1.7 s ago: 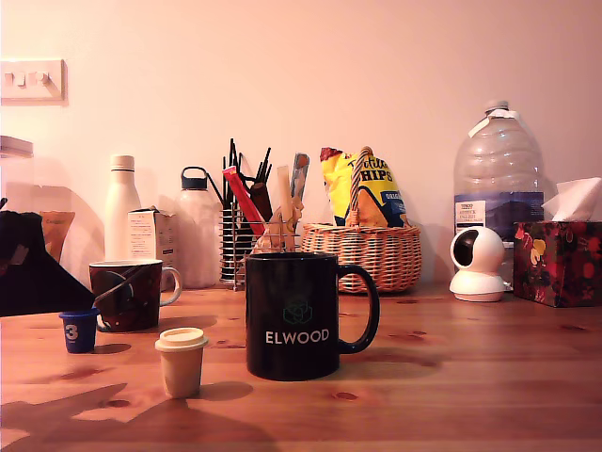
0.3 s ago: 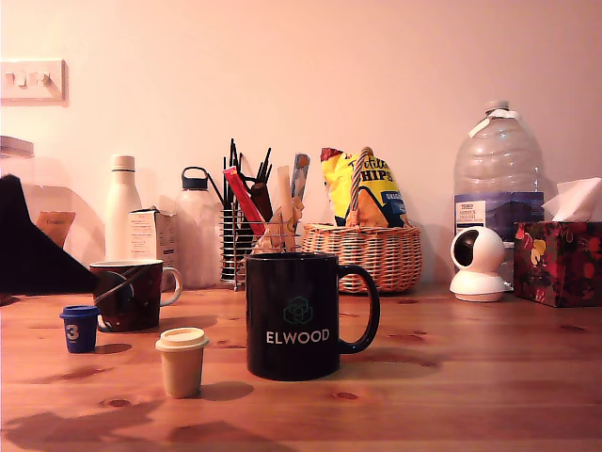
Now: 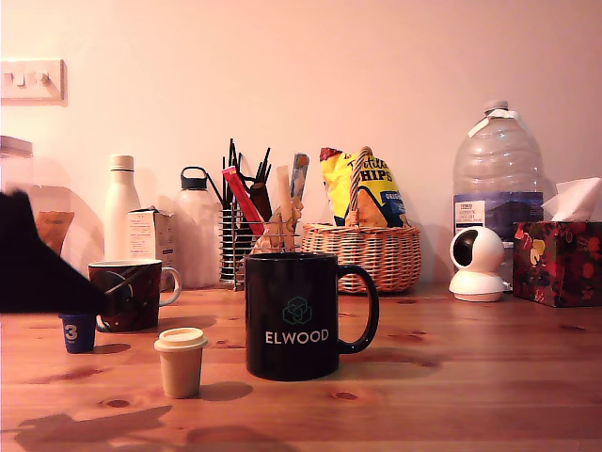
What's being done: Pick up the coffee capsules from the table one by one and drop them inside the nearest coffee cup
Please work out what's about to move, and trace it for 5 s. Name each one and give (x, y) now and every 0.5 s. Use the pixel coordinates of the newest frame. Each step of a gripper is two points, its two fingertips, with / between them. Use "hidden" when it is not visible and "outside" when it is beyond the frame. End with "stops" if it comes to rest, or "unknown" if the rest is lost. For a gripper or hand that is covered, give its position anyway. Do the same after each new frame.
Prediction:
cream coffee capsule: (182, 363) (182, 363) (182, 363) (182, 363) (182, 363) (181, 337) (180, 305) (190, 265) (214, 213) (239, 176) (264, 201)
gripper: (79, 310)/(111, 310) (102, 326)/(134, 330) (127, 356)/(159, 363) (157, 369)/(189, 377) (171, 370)/(204, 378) (181, 372)/(197, 376) (180, 355)/(195, 358) (178, 247)/(192, 244) (188, 226)/(202, 222) (241, 198)/(257, 191) (276, 213)/(294, 208)

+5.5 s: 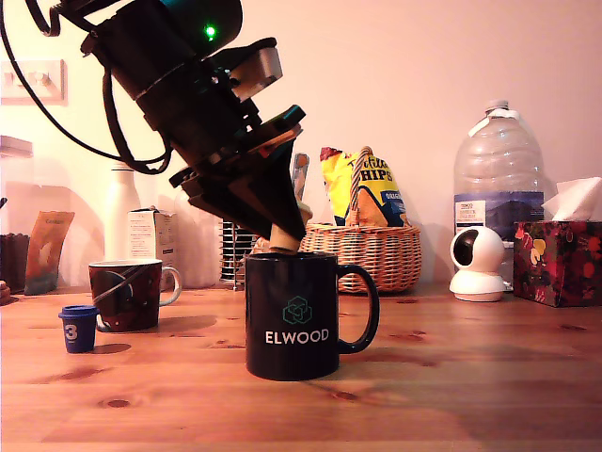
gripper: (285, 241)/(302, 237) (284, 241)/(303, 237) (272, 245)/(322, 235) (261, 180)/(291, 170) (171, 177)/(171, 177) (72, 225)/(72, 225) (7, 297)/(8, 297) outside/(16, 292) outside/(37, 291) outside/(56, 293) outside/(66, 314)

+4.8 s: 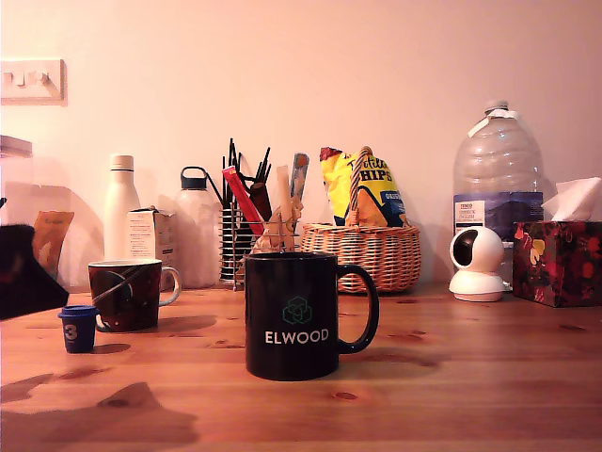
blue coffee capsule: (80, 329) hidden hidden hidden hidden hidden (64, 300) (52, 272) (57, 255) (86, 219) (116, 183)
gripper: outside/(63, 297) (10, 328)/(83, 325) (46, 335)/(113, 333) (63, 334)/(126, 332) (78, 336)/(119, 334) (90, 335)/(109, 334) (67, 301)/(87, 299) (51, 262)/(72, 260) (66, 247)/(87, 244) (99, 166)/(118, 162) (118, 197)/(136, 194)

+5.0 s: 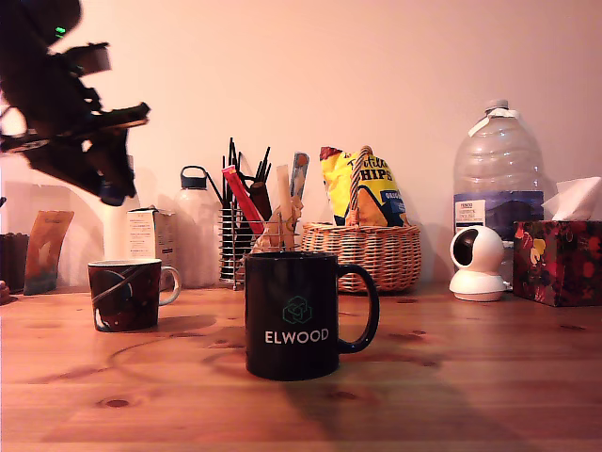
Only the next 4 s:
blue coffee capsule: (116, 183) (117, 208) (118, 229) (119, 240) hidden hidden hidden hidden hidden
gripper: (118, 197)/(136, 194) (120, 236)/(137, 234) (115, 247)/(133, 244) (113, 245)/(137, 242) (104, 246)/(146, 240) (126, 195)/(137, 192) (121, 122)/(122, 122) (58, 129)/(58, 129) outside/(0, 199)

